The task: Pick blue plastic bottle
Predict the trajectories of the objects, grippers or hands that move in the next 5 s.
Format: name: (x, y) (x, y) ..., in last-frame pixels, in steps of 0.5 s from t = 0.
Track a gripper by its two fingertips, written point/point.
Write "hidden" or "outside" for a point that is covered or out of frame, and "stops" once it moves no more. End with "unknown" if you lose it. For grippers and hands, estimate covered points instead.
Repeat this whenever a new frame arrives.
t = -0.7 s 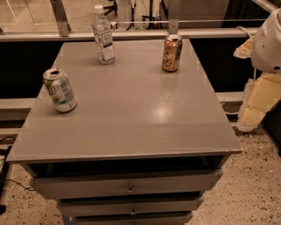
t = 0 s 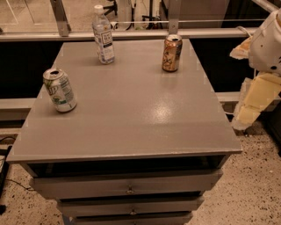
robot gripper: (237, 127)/(232, 54) (199, 113)/(203, 53) (162, 99)/(173, 52) (145, 94)/(159, 48) (143, 93)/(158, 47) (127, 81)/(146, 39) (111, 70)/(135, 31) (99, 60)/(127, 25) (95, 52)/(125, 22) (92, 47)/(121, 21) (89, 47)/(114, 25)

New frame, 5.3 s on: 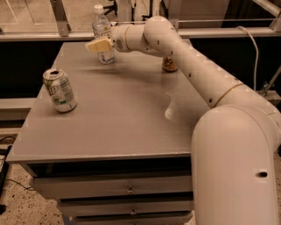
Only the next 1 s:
robot gripper: (87, 47)/(110, 28) (94, 42)/(104, 33) (96, 39)/(106, 30)

